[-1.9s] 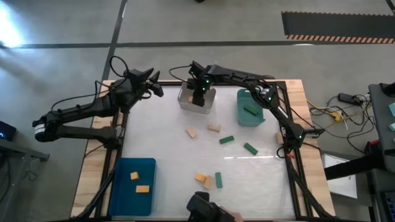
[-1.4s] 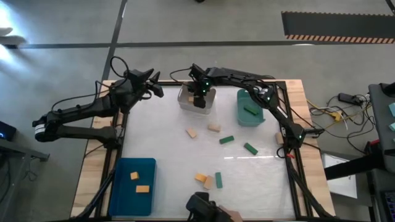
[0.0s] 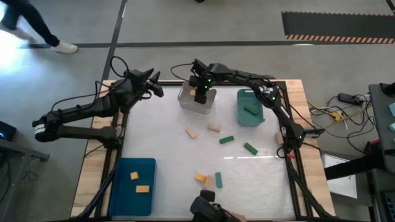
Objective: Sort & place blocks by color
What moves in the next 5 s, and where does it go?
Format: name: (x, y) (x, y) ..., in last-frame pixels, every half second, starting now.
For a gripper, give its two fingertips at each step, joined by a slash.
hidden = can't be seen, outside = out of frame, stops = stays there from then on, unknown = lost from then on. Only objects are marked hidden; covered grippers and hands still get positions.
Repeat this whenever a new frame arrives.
orange rectangular block: (195, 94) (195, 94) (194, 94) (194, 93) (193, 96) (193, 97) (175, 121) (157, 146) (139, 170) (146, 175) (147, 176)
robot's left gripper: (154, 69)/(159, 71) (168, 79)/(171, 83) (183, 85)/(184, 90) (187, 88)/(188, 93) (190, 91)/(190, 97) (193, 95)/(193, 97) (190, 99)/(190, 101) (167, 133)/(168, 133) (144, 167)/(145, 168) (143, 166)/(145, 171) (151, 158)/(153, 162)
robot's right gripper: (196, 95)/(196, 91) (196, 88)/(196, 87) (196, 92)/(195, 92) (195, 92)/(194, 93) (194, 96)/(194, 97) (195, 97)/(194, 98) (197, 88)/(196, 91) (198, 78)/(197, 79) (197, 79)/(197, 79) (198, 79)/(197, 79) (210, 98)/(210, 97)

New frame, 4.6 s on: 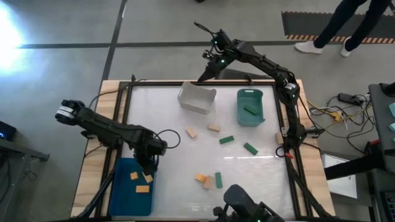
robot's left gripper: (143, 167)/(146, 171) (157, 149)/(159, 153) (175, 135)/(177, 141) (184, 140)/(183, 147) (187, 141)/(186, 149) (180, 143)/(179, 151) (170, 137)/(169, 144) (168, 130)/(168, 137) stops
robot's right gripper: (199, 81)/(199, 81) (211, 102)/(210, 100) (214, 131)/(212, 127) (221, 129)/(222, 124) (214, 133)/(214, 127) (210, 129)/(211, 123) (202, 126)/(203, 121) (214, 127)/(215, 122) (222, 131)/(224, 126) (219, 131)/(221, 125) (215, 129)/(217, 122)

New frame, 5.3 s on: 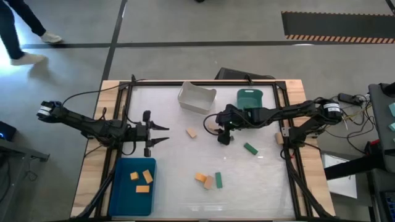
robot's right gripper: (214, 129)/(216, 121) (207, 128)/(208, 119) (215, 135)/(217, 127) (213, 133)/(214, 125) (212, 132)/(213, 127) (212, 126)/(212, 125) (202, 101)/(203, 100) (198, 84)/(198, 83) (198, 87)/(198, 86) (199, 88)/(199, 87) (196, 97)/(196, 96)

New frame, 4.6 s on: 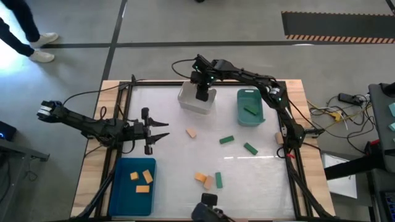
robot's right gripper: (197, 90)/(198, 88) (196, 97)/(196, 96) (196, 98)/(197, 95) (201, 95)/(202, 92) (208, 118)/(208, 116) (224, 135)/(224, 133) (227, 141)/(227, 134) (225, 144)/(225, 137) (222, 142)/(222, 139) (222, 134)/(223, 131) (241, 106)/(241, 104)

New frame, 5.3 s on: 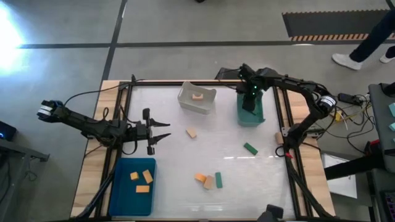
plain wooden block: (279, 138) (279, 138) (279, 138) (279, 138) (279, 138) (279, 138) (279, 138) hidden hidden hidden (262, 149)
robot's right gripper: (245, 100)/(245, 97) (245, 101)/(246, 97) (244, 99)/(246, 95) (239, 121)/(241, 120) (269, 144)/(272, 143) (274, 143)/(280, 140) (273, 142)/(280, 139) (277, 144)/(277, 144) (280, 139)/(280, 139) (280, 138)/(280, 138) (273, 137)/(273, 137)

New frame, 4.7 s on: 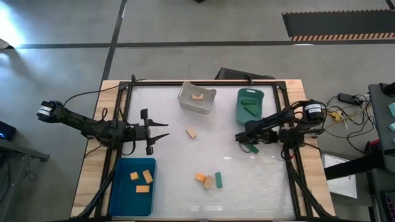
robot's left gripper: (168, 126)/(169, 133) (168, 126)/(169, 133) (168, 125)/(169, 133) (168, 125)/(169, 132) (168, 125)/(169, 132) (168, 125)/(169, 132) (167, 123)/(168, 130) (164, 116)/(166, 123) (162, 112)/(165, 118) stops
robot's right gripper: (275, 140)/(276, 140) (268, 138)/(268, 138) (250, 149)/(255, 147) (252, 151)/(258, 148) (257, 151)/(262, 148) (260, 149)/(264, 147) (233, 124)/(237, 122) (196, 84)/(198, 81) (185, 83)/(187, 80) (184, 85)/(188, 82) (184, 89)/(190, 84)

